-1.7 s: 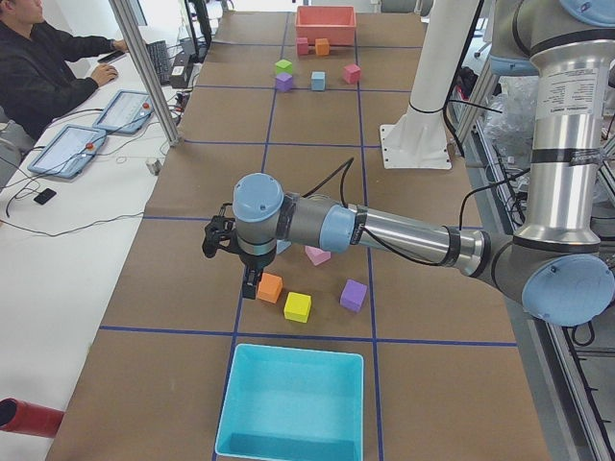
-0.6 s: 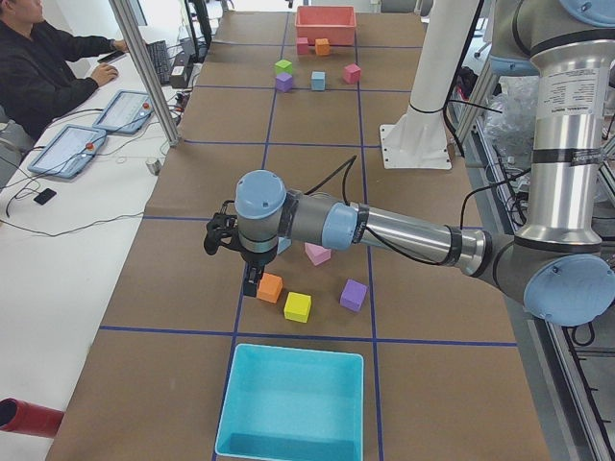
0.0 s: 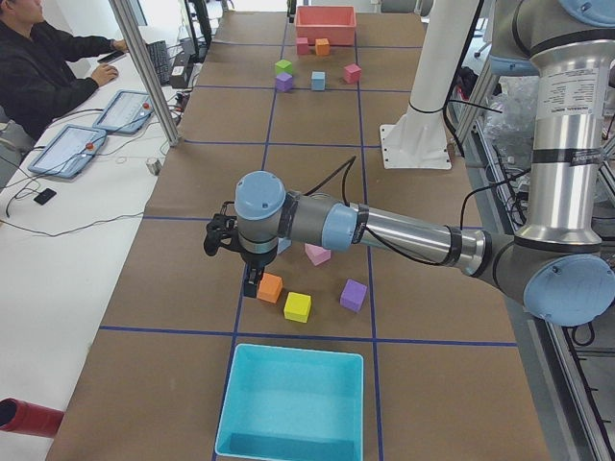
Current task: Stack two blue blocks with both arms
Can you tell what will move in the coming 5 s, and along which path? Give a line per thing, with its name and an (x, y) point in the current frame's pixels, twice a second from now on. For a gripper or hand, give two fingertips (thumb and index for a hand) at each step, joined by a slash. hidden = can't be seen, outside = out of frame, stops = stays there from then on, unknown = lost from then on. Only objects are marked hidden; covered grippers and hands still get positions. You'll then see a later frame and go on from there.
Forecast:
robot's right gripper: (291, 24)/(289, 18) (290, 45)/(291, 38) (296, 55)/(295, 46) (303, 64)/(303, 55) (311, 73)/(310, 63) (313, 78)/(313, 68) (313, 79)/(313, 69) (312, 82)/(312, 72) (313, 84)/(313, 73) (315, 85)/(314, 75) (317, 87)/(316, 78)

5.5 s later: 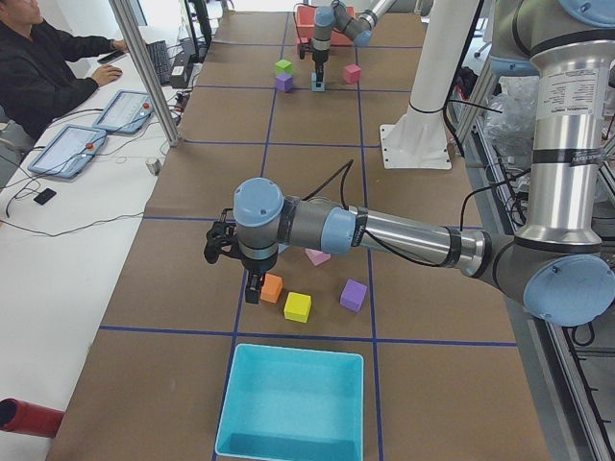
light blue block: (318, 81) (315, 78) (312, 88) (308, 98) (306, 109) (305, 120) (304, 130) (306, 135) stops
hand on the right: (122, 50)/(131, 49) (122, 50)/(131, 49) (117, 54)/(127, 49) (112, 58)/(122, 50) (111, 58)/(121, 50) (111, 55)/(122, 49) (111, 52)/(122, 49) stops
robot's left gripper: (255, 297)/(263, 264) (255, 296)/(263, 263) (255, 295)/(263, 262) (255, 296)/(263, 263) (257, 298)/(265, 264) (258, 300)/(266, 266) (259, 301)/(266, 267) (259, 302)/(266, 269) (259, 302)/(266, 269) (258, 301)/(265, 267) (255, 284)/(259, 252)
robot's right gripper: (317, 87)/(317, 80) (315, 84)/(314, 78) (306, 87)/(306, 80) (306, 100)/(306, 93) (303, 119)/(303, 110) (300, 135)/(300, 126) (303, 140)/(302, 131) (305, 141)/(304, 132) (304, 142)/(303, 129) (298, 132)/(297, 120) (290, 104)/(291, 94)

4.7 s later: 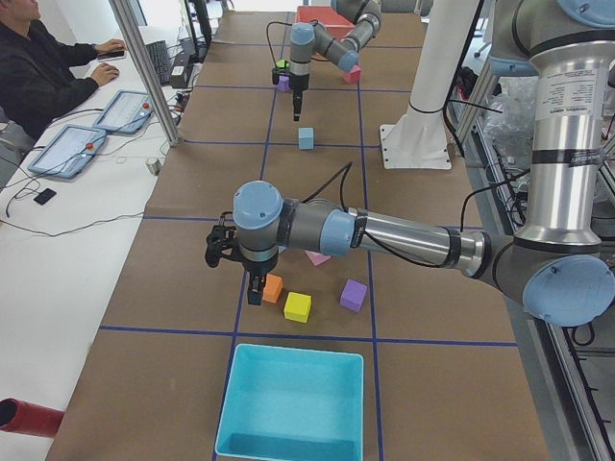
robot's left gripper: (257, 298)/(263, 264) (255, 272)/(258, 241) (260, 246)/(259, 220) (255, 232)/(261, 210) (250, 228)/(267, 210) (259, 231)/(277, 215) (263, 238)/(281, 221) (263, 240)/(280, 224) (264, 241)/(282, 225) (268, 243)/(284, 227) (272, 247)/(287, 231)
robot's right gripper: (295, 122)/(295, 111) (289, 90)/(289, 79) (286, 56)/(285, 46) (287, 45)/(284, 35) stops

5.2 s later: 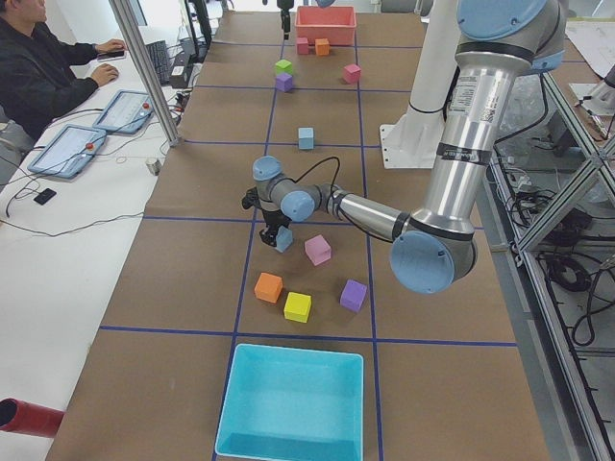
light blue block: (281, 238) (282, 226) (283, 214) (281, 189) (280, 159) (286, 137) (291, 128) (296, 123) stops
robot's left gripper: (273, 246)/(286, 232) (277, 242)/(287, 231) (278, 231)/(287, 220) (277, 194)/(283, 182) (280, 163)/(282, 151) (288, 142)/(287, 131) (289, 131)/(287, 121) (297, 129)/(295, 120) (299, 129)/(297, 120) stops

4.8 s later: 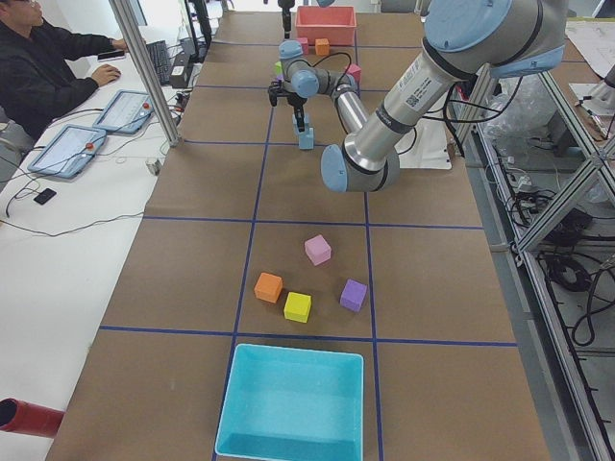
hand on the left: (108, 66)/(119, 70) (108, 66)/(120, 70) (108, 66)/(120, 70) (108, 66)/(120, 70) (106, 65)/(118, 68) (103, 62)/(114, 64) stops
hand on the right: (123, 50)/(132, 48) (117, 50)/(127, 48) (115, 50)/(127, 48) (113, 50)/(125, 49) (111, 51)/(123, 49) (110, 51)/(121, 50) (109, 51)/(119, 51) (111, 52)/(120, 53) stops
robot's left gripper: (302, 132)/(301, 122) (301, 132)/(300, 121) (299, 133)/(298, 119) (300, 130)/(299, 115) (298, 130)/(299, 114) (283, 142)/(288, 126) (256, 157)/(268, 141) (235, 190)/(251, 170) (230, 226)/(246, 201) (236, 275)/(252, 248) (240, 298)/(255, 269)
robot's right gripper: (287, 39)/(285, 29) (287, 39)/(285, 29) (286, 39)/(285, 29) (287, 39)/(285, 29) (286, 39)/(284, 29) (284, 39)/(283, 28) (279, 35)/(277, 24) (277, 28)/(277, 17) (281, 15)/(281, 6) (289, 9)/(289, 0) (297, 5)/outside

